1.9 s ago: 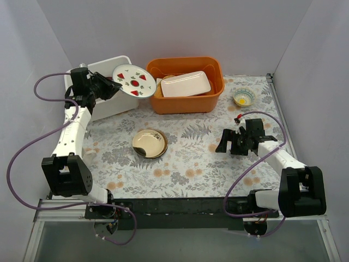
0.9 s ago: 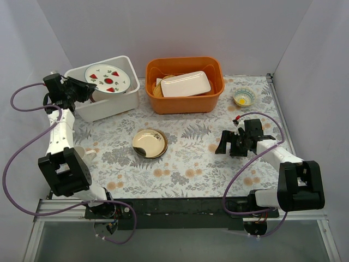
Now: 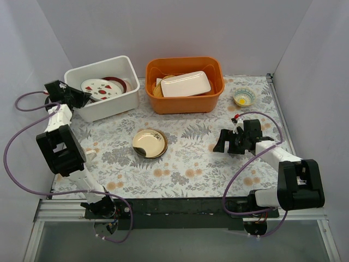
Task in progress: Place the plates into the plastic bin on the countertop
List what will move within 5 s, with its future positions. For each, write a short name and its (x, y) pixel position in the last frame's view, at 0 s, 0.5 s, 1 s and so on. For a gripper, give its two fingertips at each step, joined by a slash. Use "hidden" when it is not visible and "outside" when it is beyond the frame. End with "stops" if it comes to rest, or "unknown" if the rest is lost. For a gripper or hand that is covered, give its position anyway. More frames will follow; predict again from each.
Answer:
robot's left gripper: (90, 96)/(91, 94) (90, 95)/(91, 93) (91, 97)/(91, 94) (90, 98)/(92, 91) (87, 100)/(92, 86) (87, 100)/(92, 85) (88, 89)/(96, 73) (112, 92)/(123, 79) (119, 116)/(131, 103) (123, 143)/(134, 132) (128, 154)/(136, 146)
robot's right gripper: (214, 150)/(227, 151) (212, 149)/(226, 150) (212, 148)/(225, 149) (212, 148)/(225, 149) (212, 148)/(225, 149) (212, 150)/(225, 151) (211, 153)/(224, 154) (207, 154)/(220, 154) (203, 154)/(217, 154) (201, 155)/(214, 155) (199, 156)/(213, 155)

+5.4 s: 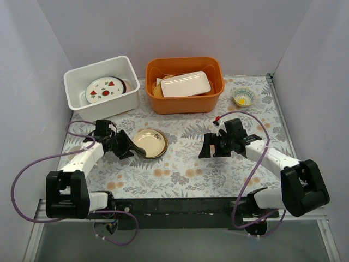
cream plate with dark green patch: (148, 144) (148, 143) (147, 140) (146, 129) (145, 114) (143, 100) (130, 87) (115, 82) (106, 83) (102, 86) (103, 89)
robot's left gripper: (134, 154)/(139, 149) (137, 151)/(138, 150) (136, 150)/(137, 149) (134, 135)/(135, 134) (133, 123)/(134, 122) (133, 109)/(134, 108) (119, 95)/(120, 94) (107, 93)/(108, 91) (96, 93)/(96, 92) (95, 95)/(95, 94) (95, 97)/(96, 92)
robot's right gripper: (199, 156)/(212, 156) (199, 157)/(212, 156) (199, 157)/(212, 156) (197, 159)/(210, 158) (196, 160)/(210, 159) (195, 159)/(209, 158) (195, 160)/(208, 159) (193, 162)/(207, 161) (191, 162)/(204, 160) (189, 160)/(202, 158) (188, 160)/(201, 158)

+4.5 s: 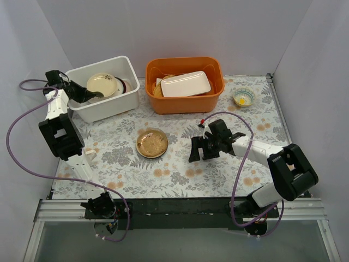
robot's left gripper: (95, 95)/(95, 94) (94, 97)/(96, 93) (96, 100)/(101, 87) (95, 101)/(103, 86) (104, 91)/(118, 79) (119, 115)/(133, 105) (129, 141)/(139, 133) (135, 147)/(141, 143) (138, 149)/(143, 146) (138, 146)/(143, 142) (138, 143)/(142, 140)

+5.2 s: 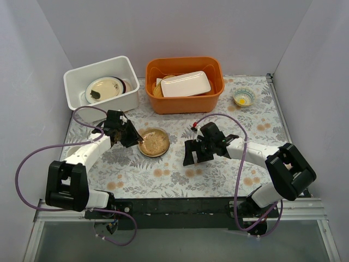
translucent brown glass plate: (154, 141) (154, 141) (154, 141) (153, 141) (153, 137) (153, 136) (154, 143) (156, 143) (155, 142) (151, 130) (146, 112)
robot's left gripper: (138, 142)/(143, 139) (140, 143)/(144, 140) (139, 145)/(143, 142) (139, 147)/(143, 144) (138, 147)/(143, 143) (137, 146)/(143, 142) (138, 144)/(144, 140) (143, 142)/(144, 141) (141, 143)/(142, 142) (140, 136)/(141, 135) (136, 115)/(138, 114)
robot's right gripper: (184, 164)/(197, 161) (170, 143)/(179, 142) (168, 142)/(171, 142) (168, 140)/(168, 140) (168, 134)/(168, 134) (168, 132)/(168, 132) (168, 140)/(168, 140) (169, 141)/(171, 141) (165, 140)/(175, 140) (177, 147)/(189, 145) (177, 148)/(189, 146)

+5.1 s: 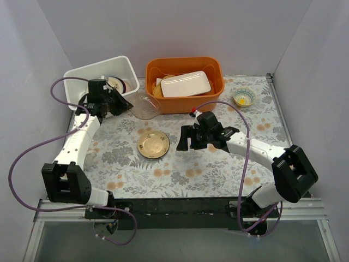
translucent brown glass plate: (145, 106) (122, 88) (112, 83) (108, 84) (105, 87) stops
robot's left gripper: (131, 107)/(132, 106) (110, 91)/(111, 89) (100, 86)/(101, 85) (98, 87)/(98, 86) (95, 92)/(95, 90) (90, 100)/(94, 92) (87, 100)/(94, 86) (84, 86)/(92, 71) (121, 104)/(131, 93) (130, 135)/(138, 127) (133, 148)/(139, 143)
robot's right gripper: (177, 149)/(189, 147) (177, 149)/(189, 147) (176, 151)/(189, 149) (176, 153)/(188, 151) (176, 153)/(188, 151) (176, 153)/(188, 151) (176, 153)/(188, 151) (175, 153)/(187, 151) (174, 153)/(186, 152) stops

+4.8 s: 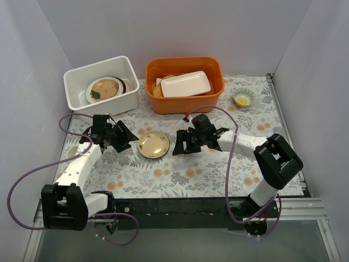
beige plate with small floral motifs: (153, 144) (153, 144) (153, 144) (153, 144) (152, 142) (151, 140) (151, 139) (151, 128) (148, 109) (132, 93) (120, 86)
robot's left gripper: (131, 145)/(138, 139) (135, 154)/(140, 149) (138, 154)/(142, 151) (140, 151)/(141, 150) (139, 149)/(140, 149) (138, 146)/(139, 145) (137, 145)/(138, 144) (136, 134)/(137, 133) (135, 116)/(136, 115) (119, 100)/(119, 99) (108, 94)/(108, 93)
robot's right gripper: (173, 154)/(183, 153) (173, 155)/(184, 154) (173, 156)/(184, 155) (173, 156)/(184, 155) (173, 156)/(184, 155) (172, 156)/(182, 156) (168, 156)/(176, 157) (167, 155)/(176, 156) (169, 157)/(178, 158) stops

